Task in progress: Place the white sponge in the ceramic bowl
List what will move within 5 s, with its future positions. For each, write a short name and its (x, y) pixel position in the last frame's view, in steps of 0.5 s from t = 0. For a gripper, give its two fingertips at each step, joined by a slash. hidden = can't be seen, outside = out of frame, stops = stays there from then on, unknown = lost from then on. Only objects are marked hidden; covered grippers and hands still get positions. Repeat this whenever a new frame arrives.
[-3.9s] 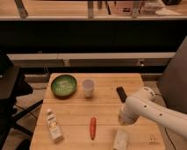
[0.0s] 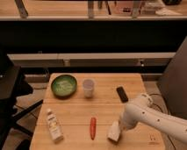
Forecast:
white sponge: (115, 132) (113, 131) (113, 130) (110, 130) (112, 131) (115, 132) stops
robot's right gripper: (121, 128)/(118, 124) (124, 132)/(116, 122) (118, 126)/(115, 123) (112, 122)/(111, 121) (113, 118)/(111, 117) (111, 118)/(104, 112) (123, 127)/(108, 112) (125, 127)/(104, 114) (122, 135)/(101, 126) (121, 140)/(101, 129) (125, 137)/(110, 124)

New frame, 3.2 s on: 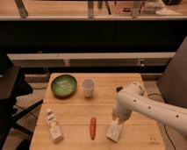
white sponge: (115, 132) (115, 132) (115, 132) (115, 133) (115, 133) (116, 134) (117, 134) (118, 130) (117, 123) (115, 116) (112, 112)
robot's right gripper: (124, 127)/(106, 112) (124, 130)/(103, 119) (121, 138)/(100, 129) (122, 139)/(104, 127) (124, 137)/(112, 128) (118, 133)/(116, 132) (118, 132)/(116, 131) (119, 127)/(117, 126) (120, 121)/(118, 119) (117, 113)/(116, 112) (116, 109)/(114, 108)

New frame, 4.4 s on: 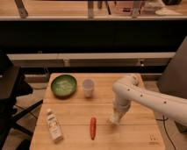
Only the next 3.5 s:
white sponge: (116, 117) (113, 113) (110, 109) (106, 105) (103, 102) (100, 98) (97, 94) (93, 90)
robot's right gripper: (118, 115)/(116, 114) (117, 111)/(115, 109) (114, 106)/(112, 105) (112, 103)/(110, 102) (108, 98)/(107, 97) (104, 94)/(102, 93) (100, 91)/(98, 90) (96, 89)/(94, 88)

